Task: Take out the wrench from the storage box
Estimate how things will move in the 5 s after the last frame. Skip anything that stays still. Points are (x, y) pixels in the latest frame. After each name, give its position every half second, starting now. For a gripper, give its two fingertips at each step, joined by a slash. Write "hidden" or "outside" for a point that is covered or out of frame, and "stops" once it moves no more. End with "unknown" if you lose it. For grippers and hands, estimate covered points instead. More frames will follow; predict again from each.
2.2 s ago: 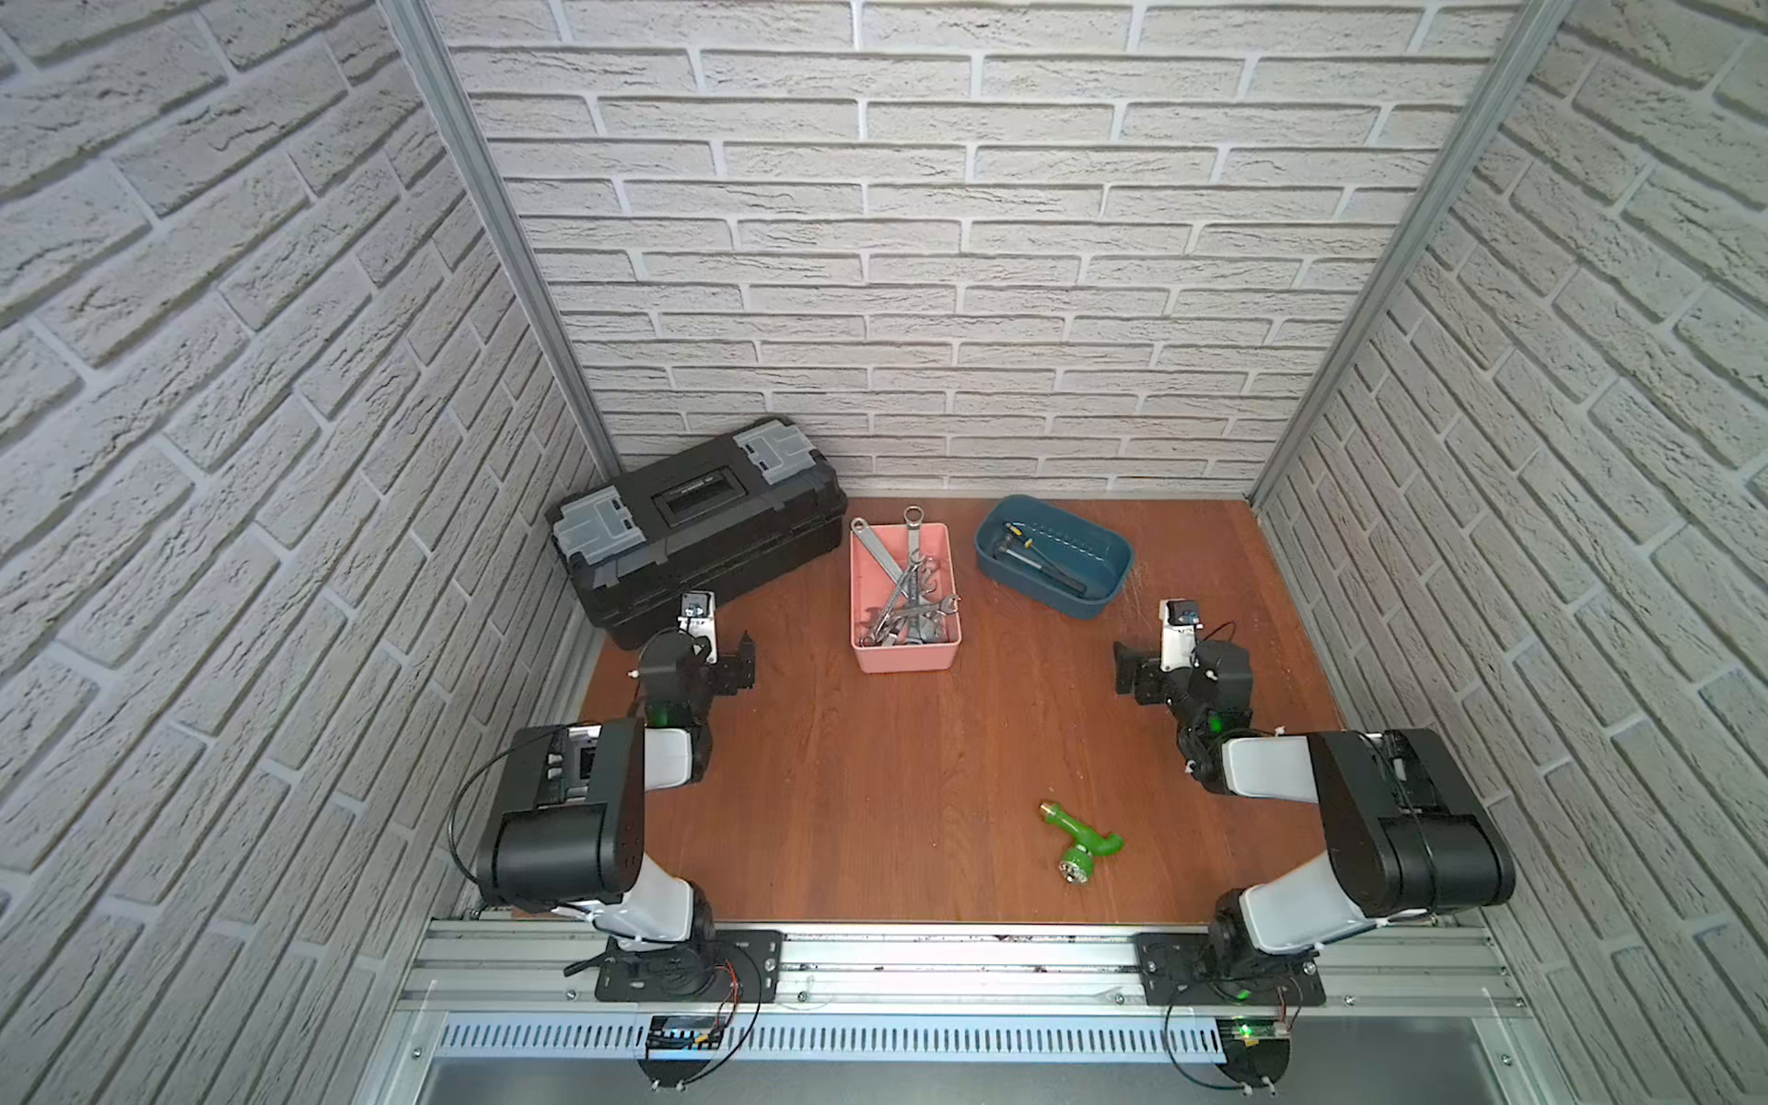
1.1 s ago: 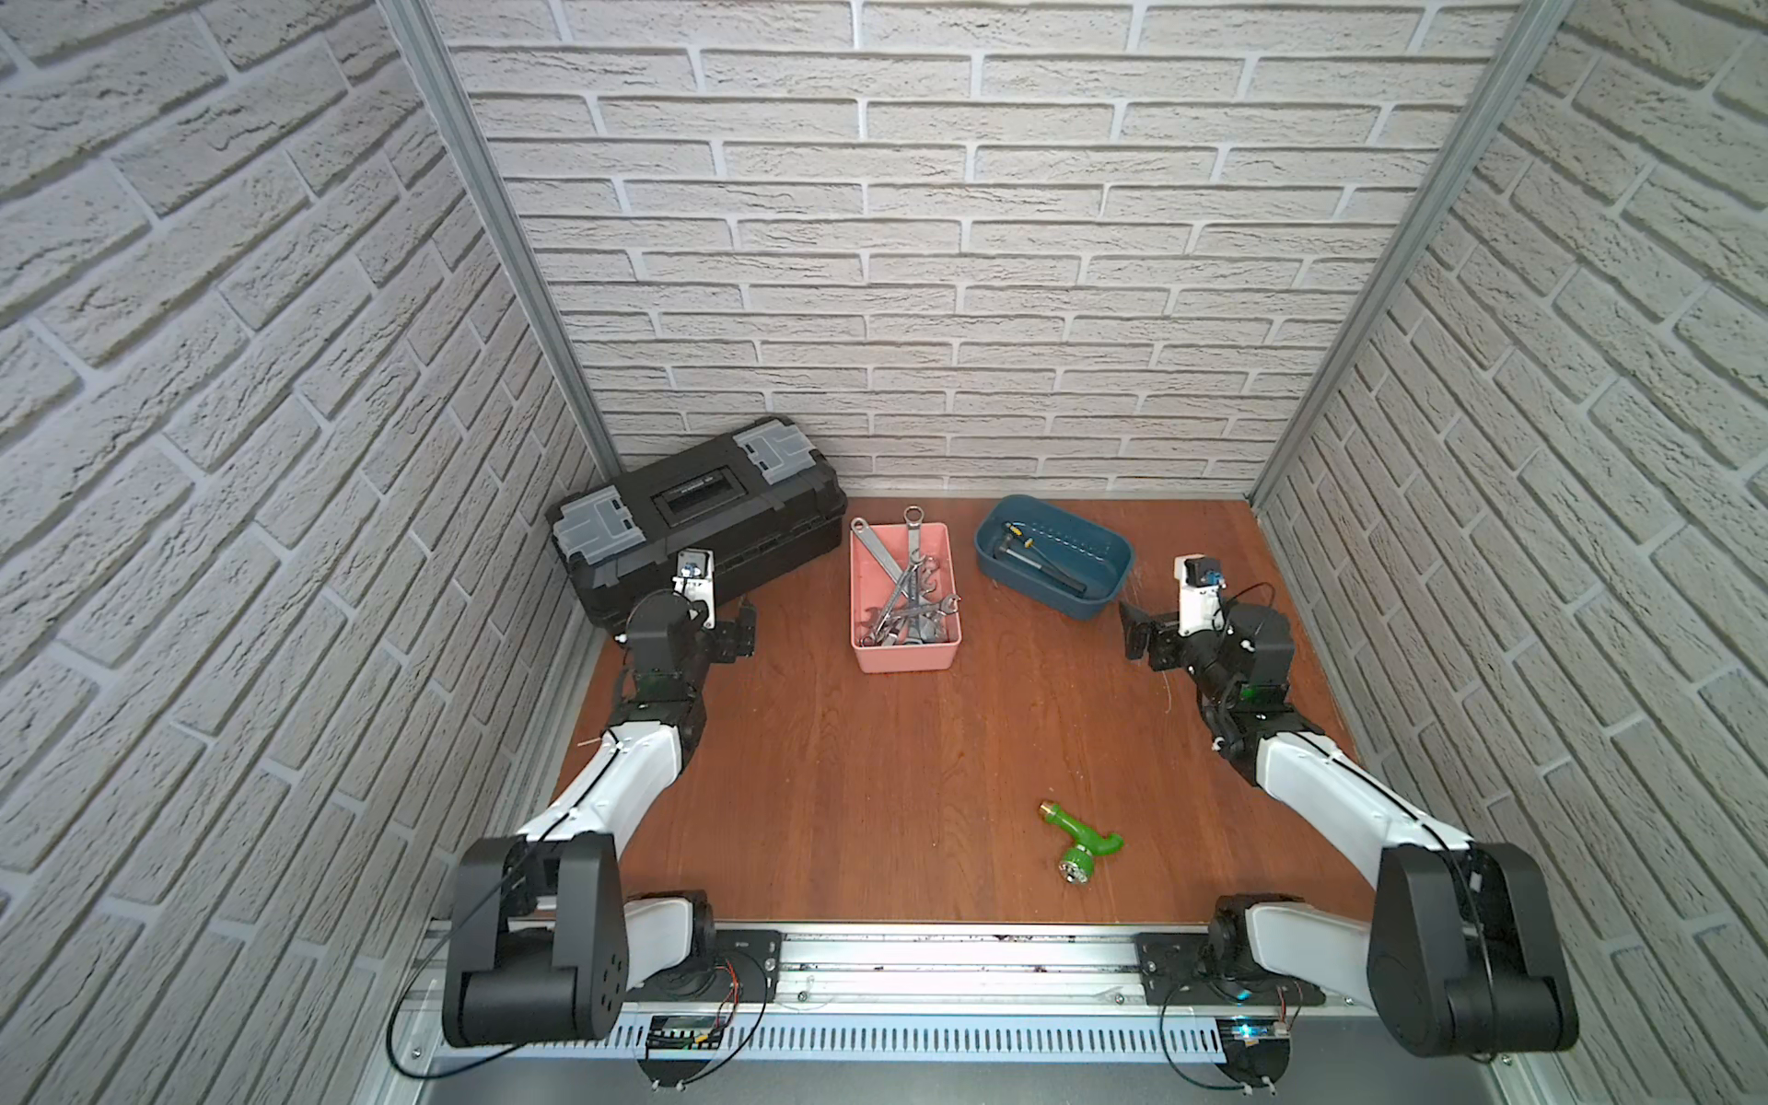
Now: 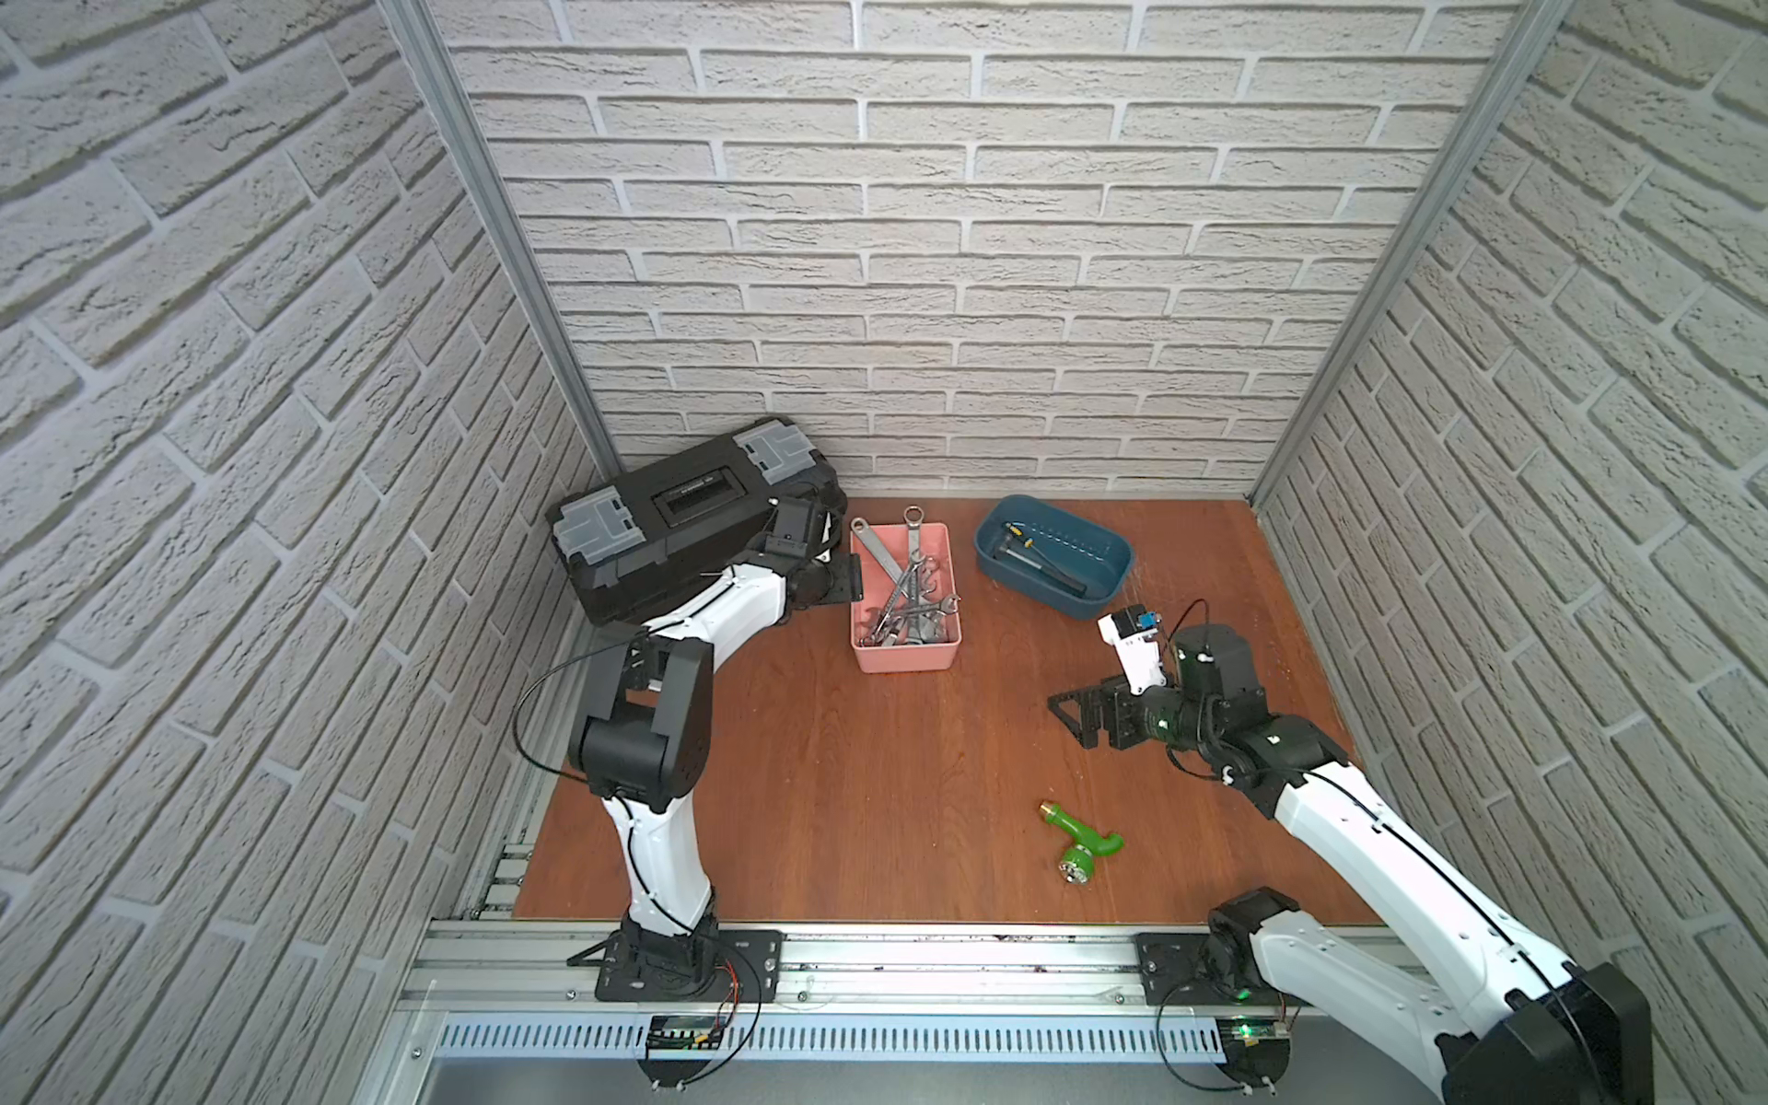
pink storage box: (903, 597) (903, 599) (913, 625) (942, 670) (957, 696) stops
slim combination wrench: (898, 605) (896, 607) (903, 633) (931, 678) (946, 704) stops
long combination wrench: (912, 577) (912, 579) (925, 604) (953, 648) (969, 673) stops
large adjustable wrench: (898, 580) (899, 583) (914, 612) (941, 659) (955, 685) stops
short steel wrench: (892, 622) (892, 624) (906, 651) (935, 700) (949, 729) stops
medium combination wrench: (906, 605) (905, 607) (914, 633) (942, 678) (957, 704) stops
robot's left gripper: (818, 584)/(862, 579) (853, 596)/(859, 595) (860, 613)/(862, 613) (896, 674)/(898, 674) (899, 696)/(903, 696) (880, 678)/(911, 676) (830, 625)/(890, 630) (824, 641)/(882, 648) (817, 649)/(876, 653) stops
robot's right gripper: (1049, 704)/(1100, 687) (1042, 704)/(1094, 688) (1044, 698)/(1098, 683) (1041, 686)/(1095, 677) (1023, 695)/(1072, 685) (1015, 693)/(1059, 676) (990, 715)/(1025, 692) (954, 734)/(975, 699) (933, 717)/(962, 705) (925, 705)/(952, 706) (924, 697)/(949, 704)

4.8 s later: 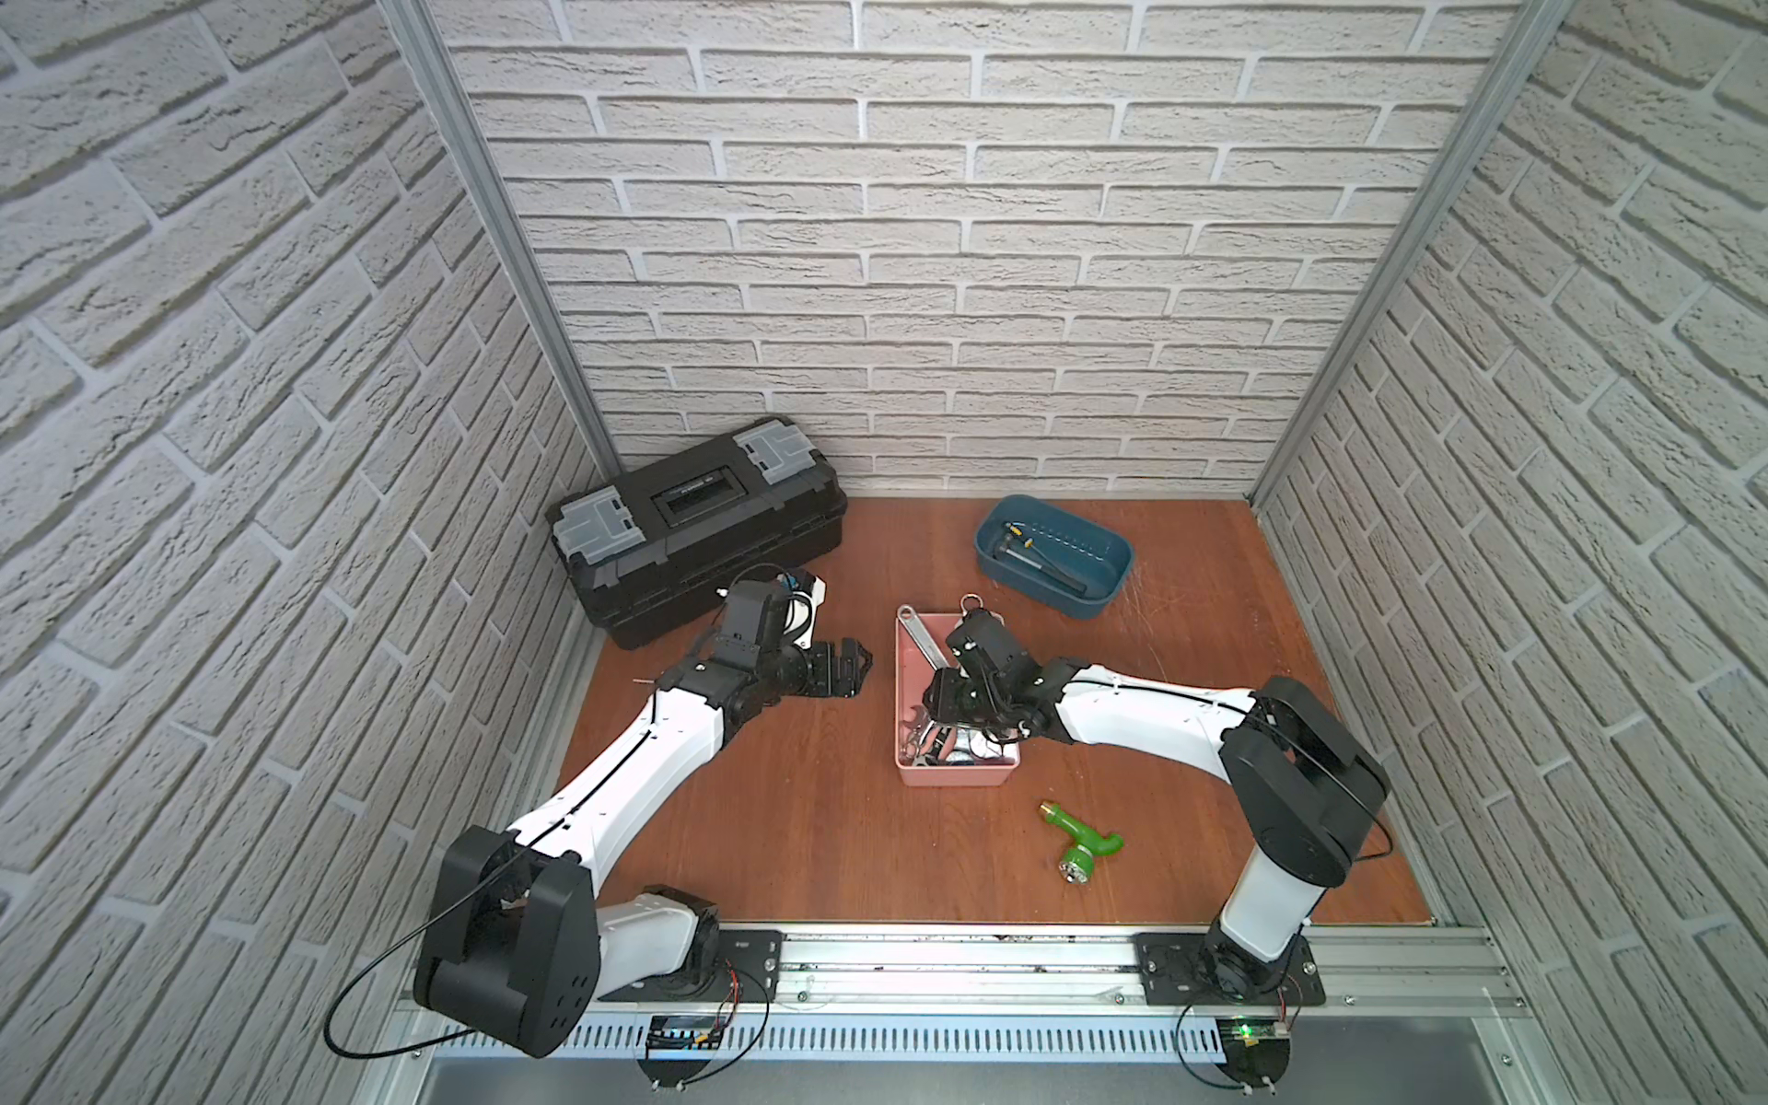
slim combination wrench: (945, 707) (945, 707) (945, 704) (956, 693) (1050, 684) (1069, 714) (1055, 710) stops
robot's left gripper: (811, 658)/(869, 660) (812, 660)/(870, 662) (814, 658)/(872, 659) (820, 658)/(877, 657) (858, 663)/(914, 667) (870, 664)/(927, 667) (869, 658)/(927, 662) (867, 657)/(926, 661) (839, 647)/(898, 647) stops
robot's right gripper: (924, 698)/(950, 703) (927, 704)/(945, 710) (937, 693)/(941, 694) (955, 666)/(961, 667) (1048, 667)/(1053, 667) (1054, 715)/(1059, 715) (1046, 712)/(1054, 713) (1055, 701)/(1072, 704) (1003, 663)/(1030, 664) (966, 676)/(995, 679) (959, 666)/(983, 671)

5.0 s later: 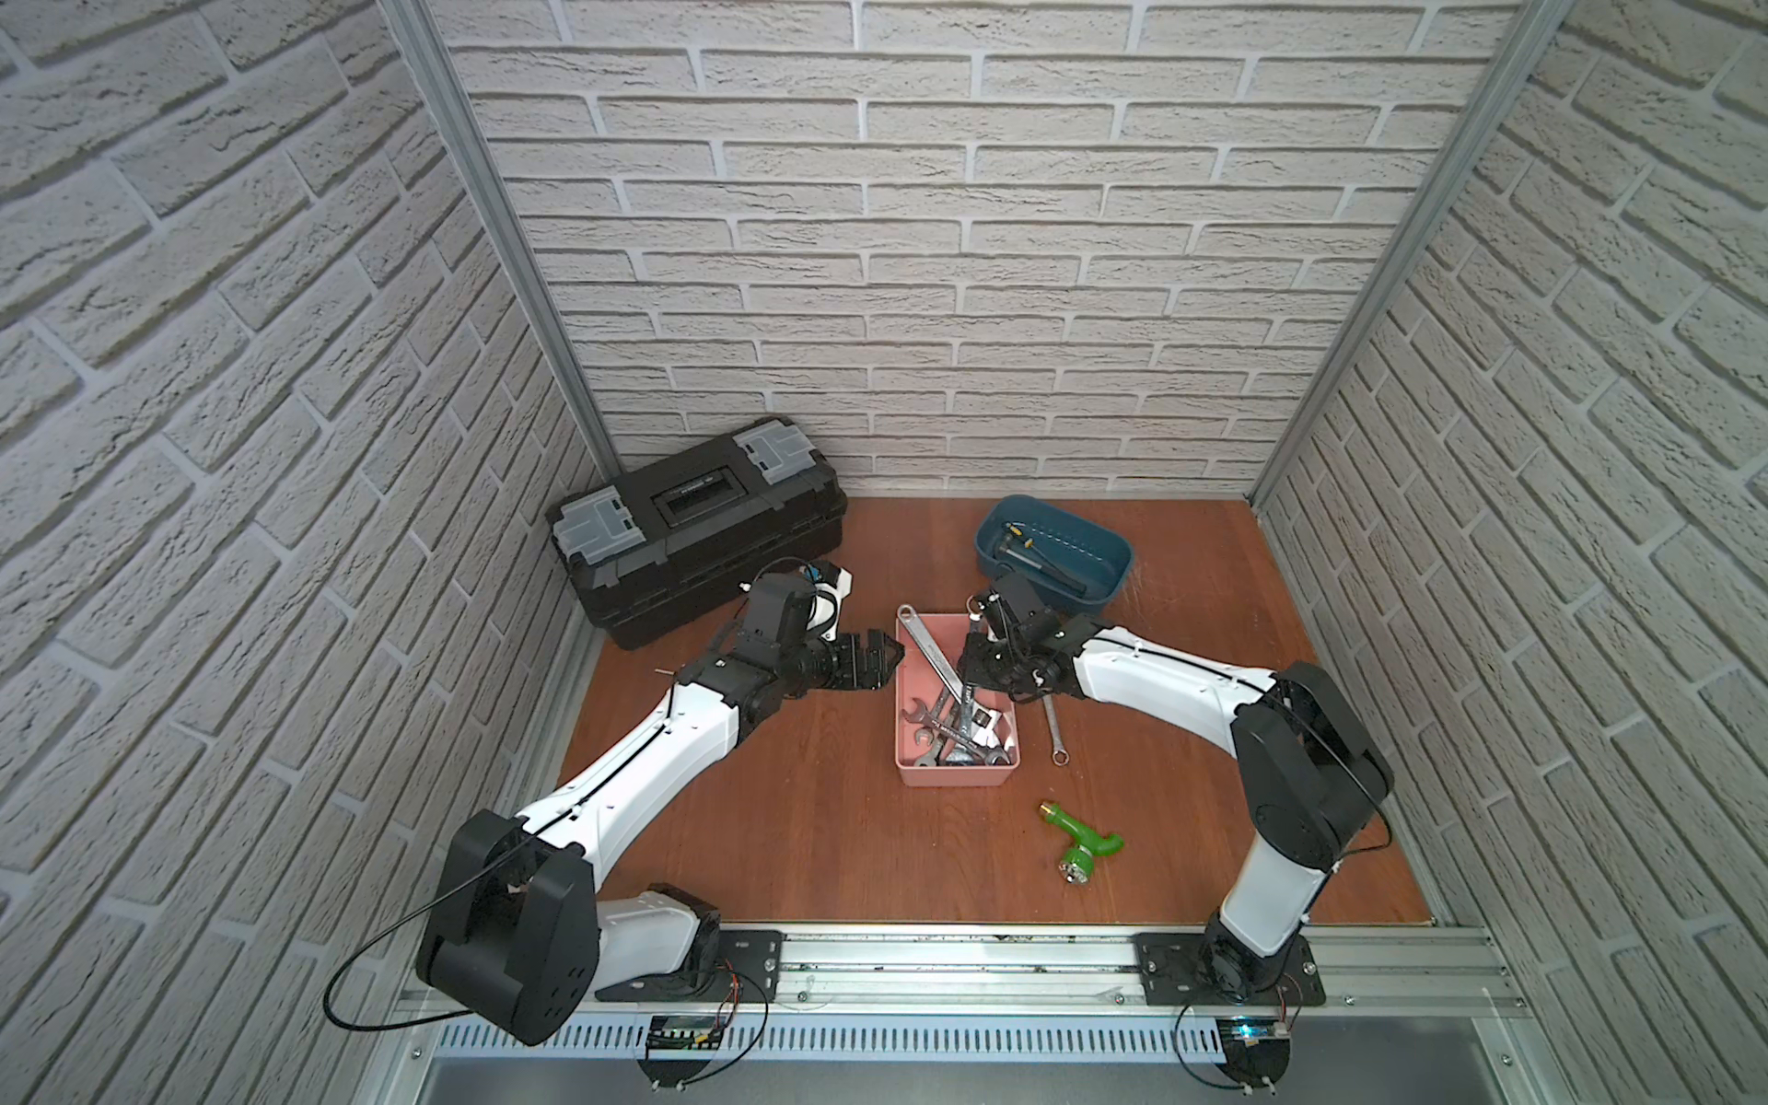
long combination wrench: (970, 677) (968, 677) (963, 676) (960, 673) (989, 656) (1083, 662) (1098, 701) stops
robot's right gripper: (958, 666)/(982, 671) (956, 666)/(969, 669) (956, 662)/(966, 664) (955, 659)/(960, 660) (977, 623)/(982, 624) (1081, 651)/(1086, 651) (1084, 674)/(1088, 675) (1081, 690)/(1086, 691) (1080, 683)/(1093, 687) (1089, 667)/(1108, 672) (1006, 673)/(1030, 666)

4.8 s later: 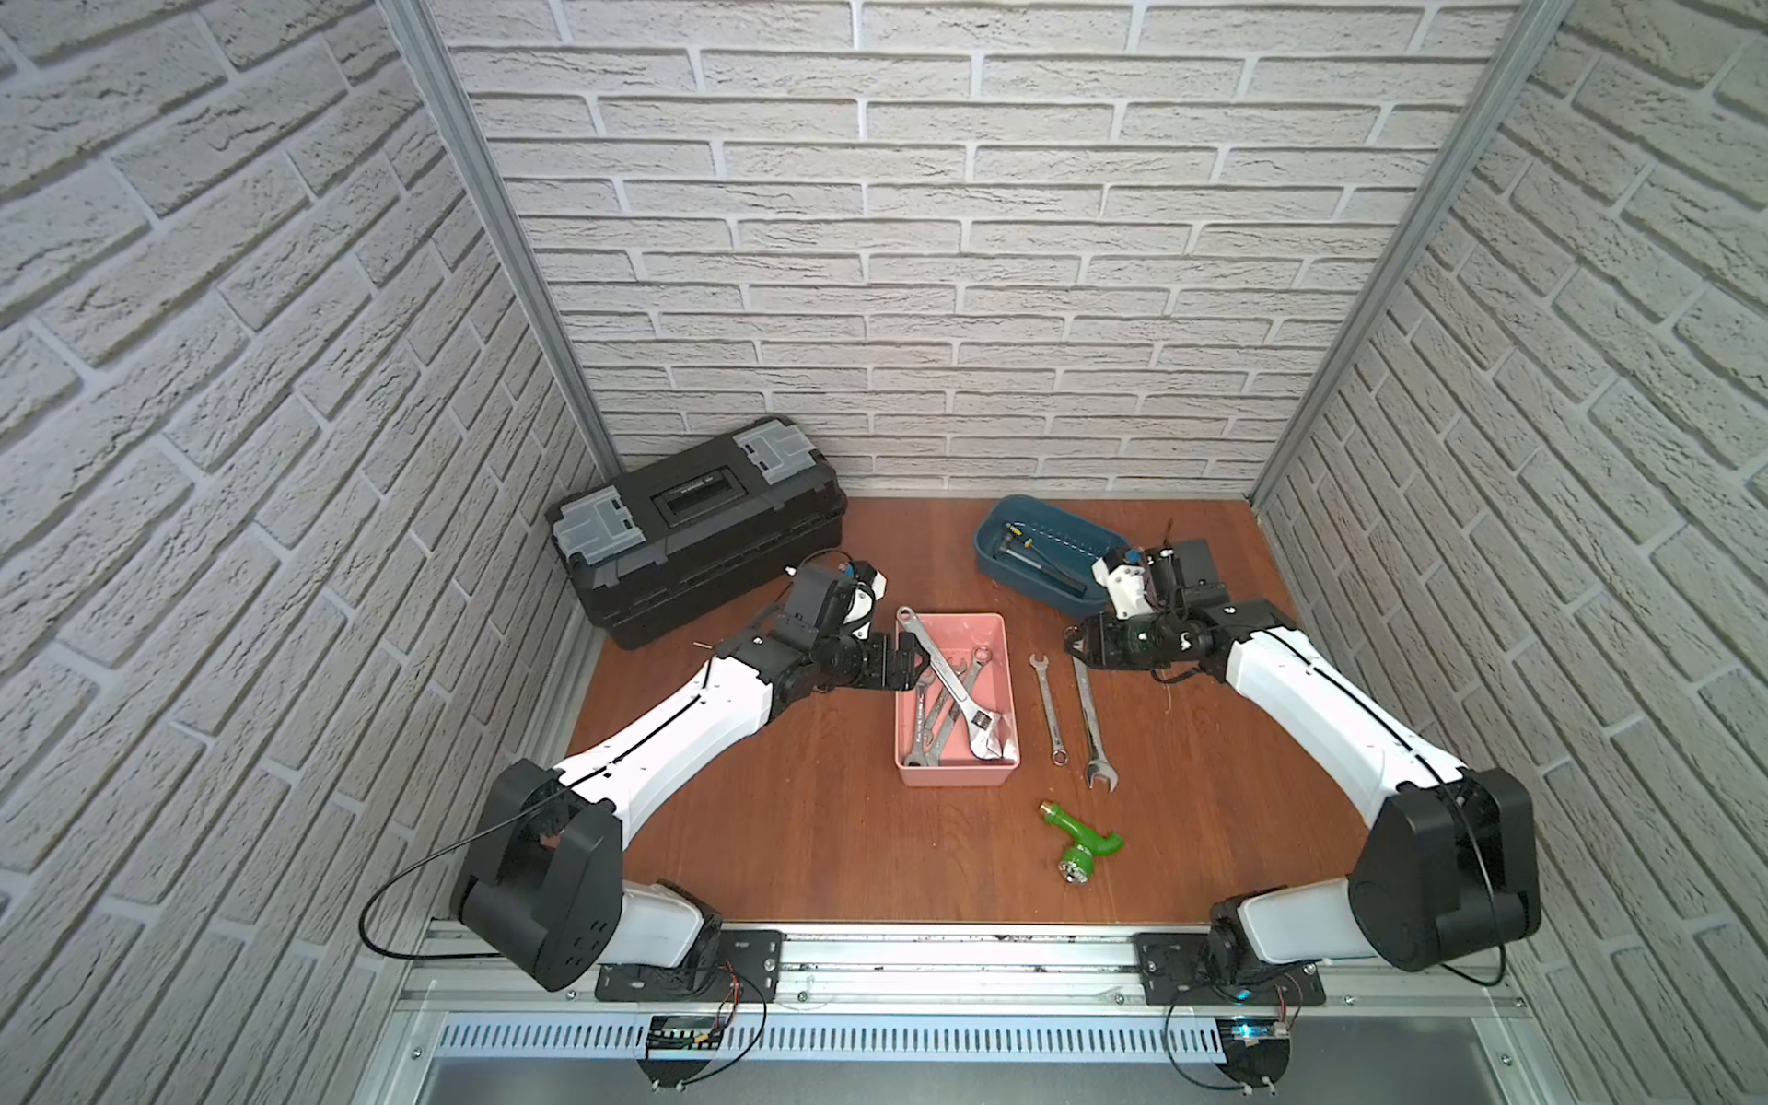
large adjustable wrench: (953, 685) (953, 685) (953, 685) (953, 685) (958, 681) (1002, 655) (1082, 671) (1140, 707) (1132, 715) stops
robot's left gripper: (869, 658)/(927, 660) (847, 648)/(905, 648) (840, 665)/(899, 664) (840, 674)/(898, 672) (841, 672)/(899, 670) (854, 664)/(912, 664) (887, 667)/(945, 670) (898, 669)/(956, 674) stops
robot's right gripper: (1065, 647)/(1088, 649) (965, 690)/(991, 675) (942, 695)/(965, 680) (949, 693)/(962, 685) (951, 692)/(965, 685) (961, 655)/(977, 648) (1102, 688)/(1119, 686) (1130, 708)/(1146, 708) (1122, 720)/(1138, 720) (1122, 719)/(1141, 721) (1120, 700)/(1146, 701)

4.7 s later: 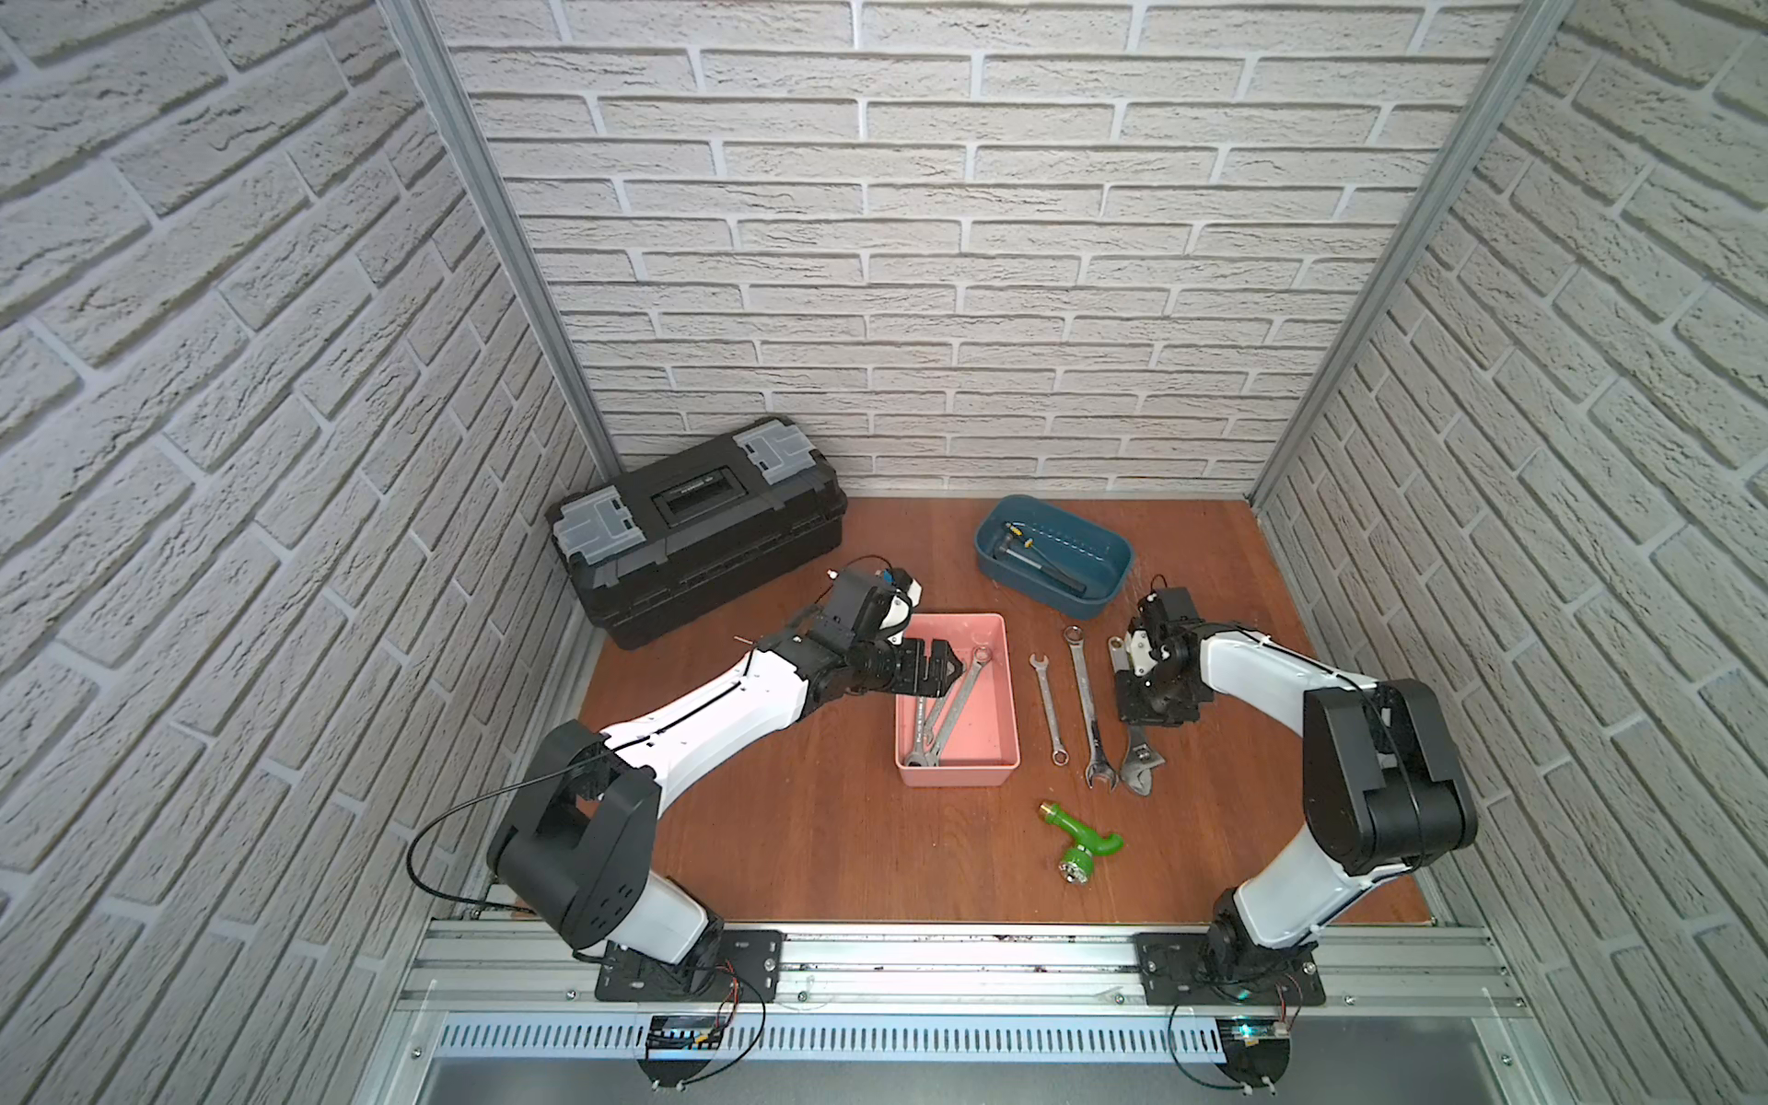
robot's left gripper: (904, 666)/(961, 671) (917, 658)/(975, 664) (934, 665)/(992, 676) (942, 675)/(979, 687) (923, 687)/(947, 696) (920, 707)/(938, 711) (927, 709)/(946, 712) (933, 688)/(952, 693) (914, 701)/(932, 707) stops
robot's right gripper: (1122, 717)/(1143, 718) (1112, 663)/(1144, 667) (1082, 680)/(1129, 684) (1076, 706)/(1130, 718) stops

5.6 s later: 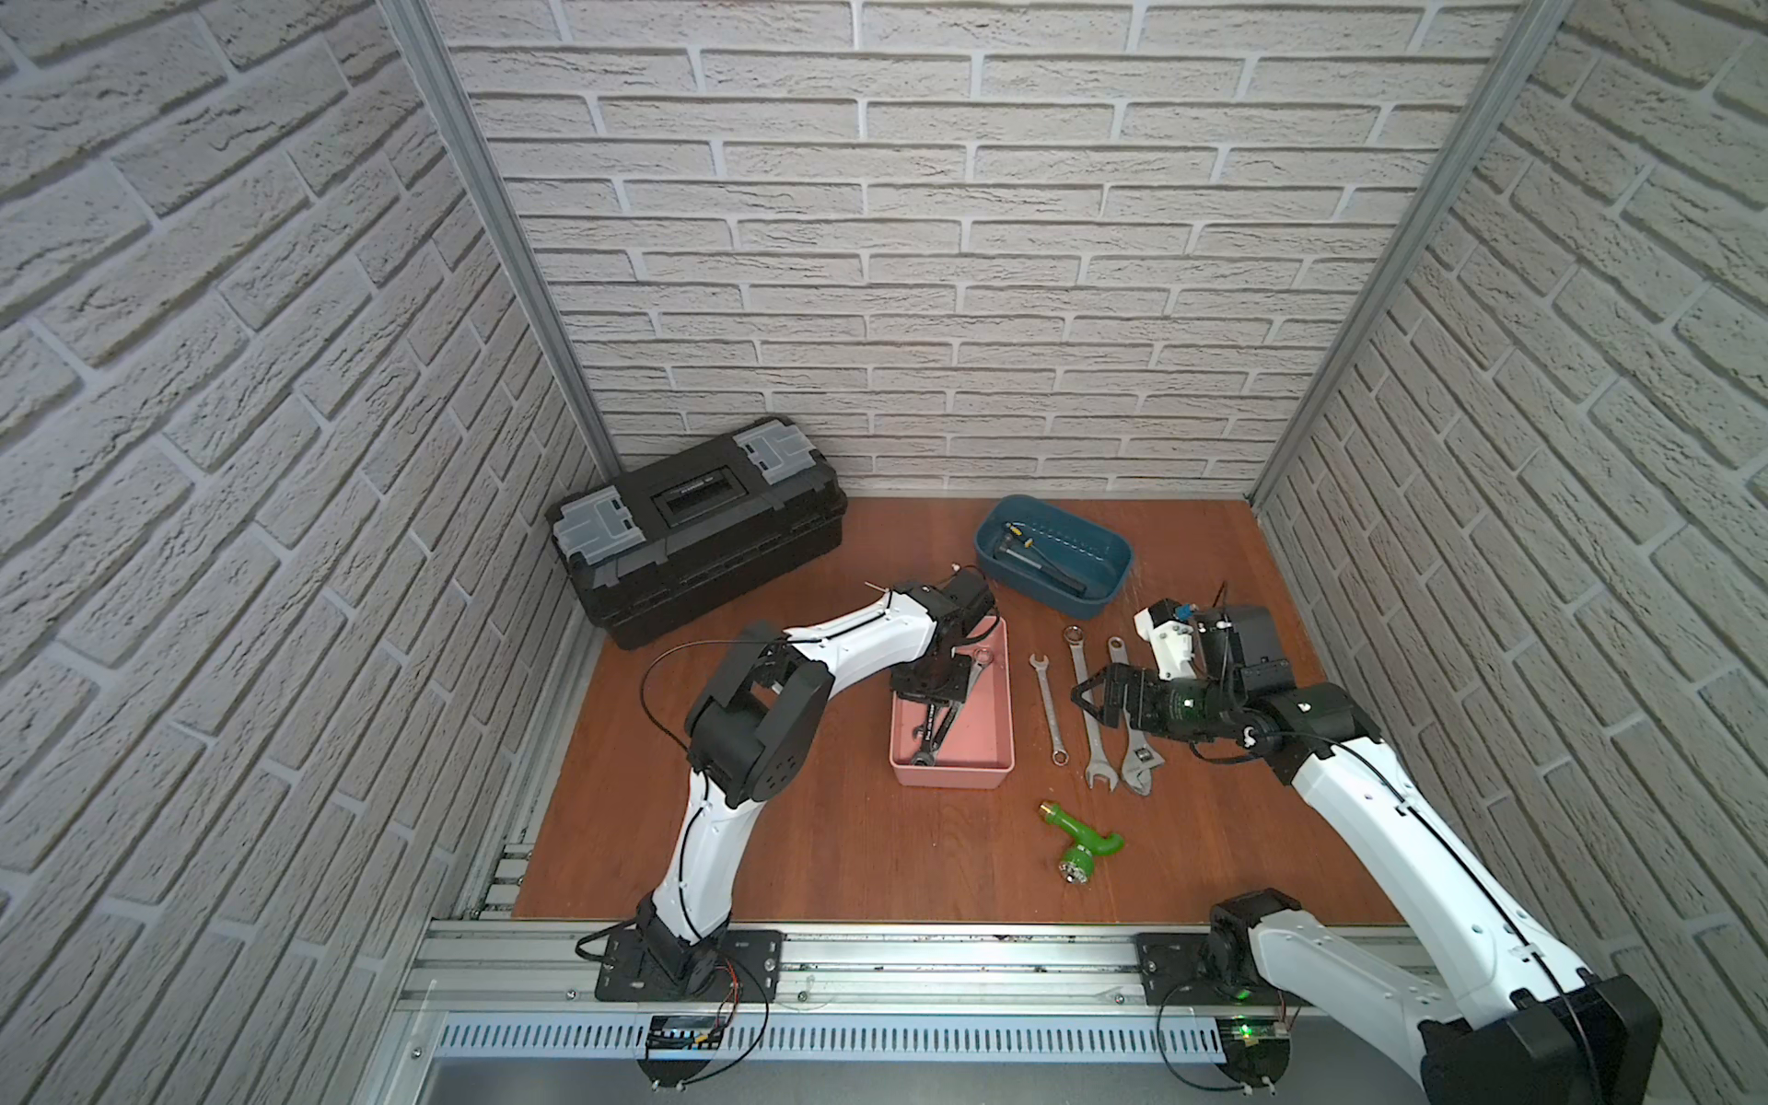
short steel wrench: (928, 713) (930, 711) (931, 712) (931, 713) (932, 708) (934, 701) (937, 693) (884, 698) (844, 704) (849, 715) (854, 727)
robot's left gripper: (931, 701)/(939, 702) (930, 695)/(938, 697) (930, 690)/(941, 692) (922, 711)/(946, 715) (928, 715)/(938, 717) (931, 708)/(940, 709) (936, 679)/(945, 680) (907, 656)/(917, 658) (836, 694)/(846, 695) (847, 710)/(856, 711) (842, 713)/(866, 714)

